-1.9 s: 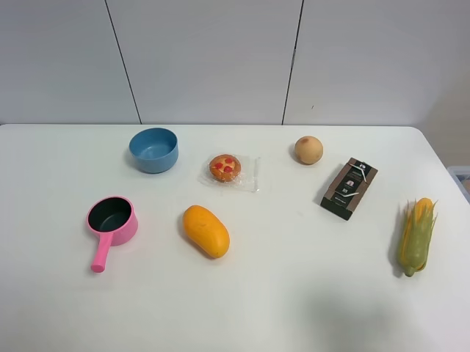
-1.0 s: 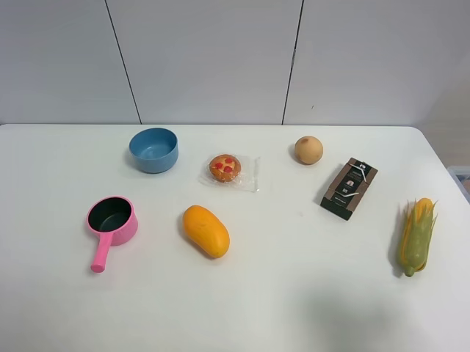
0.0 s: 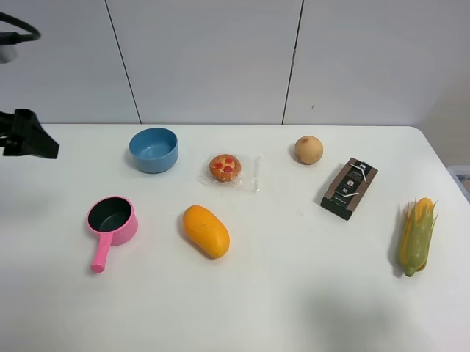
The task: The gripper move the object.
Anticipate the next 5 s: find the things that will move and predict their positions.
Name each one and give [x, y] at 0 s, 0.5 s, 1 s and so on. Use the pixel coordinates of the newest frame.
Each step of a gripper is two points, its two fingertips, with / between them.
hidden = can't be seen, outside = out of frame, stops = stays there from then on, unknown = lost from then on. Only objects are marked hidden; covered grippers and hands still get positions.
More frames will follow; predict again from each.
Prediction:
pink saucepan with black interior: [111, 226] [111, 226] [111, 226] [111, 226] [111, 226] [109, 214] [117, 179] [164, 156] [220, 183] [258, 209] [270, 216]
black robot gripper: [3, 154]/[54, 157] [93, 172]/[146, 182] [104, 198]/[154, 208] [111, 218]/[157, 230] [119, 226]/[143, 233] [123, 215]/[133, 218] [136, 178]/[144, 182] [185, 151]/[194, 155] [239, 176]/[248, 179] [276, 201]/[285, 203] [286, 213]/[295, 215]

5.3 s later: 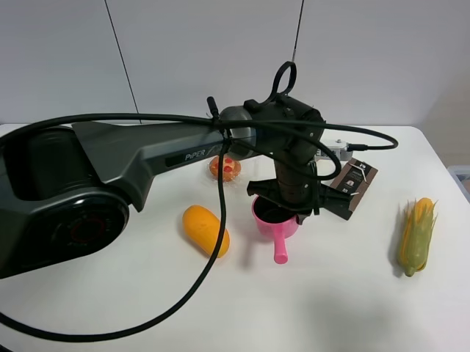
black robot gripper: [292, 219]/[300, 222] [292, 221]/[300, 224] [289, 219]/[304, 229] [288, 206]/[318, 233] outside outside outside outside outside outside outside

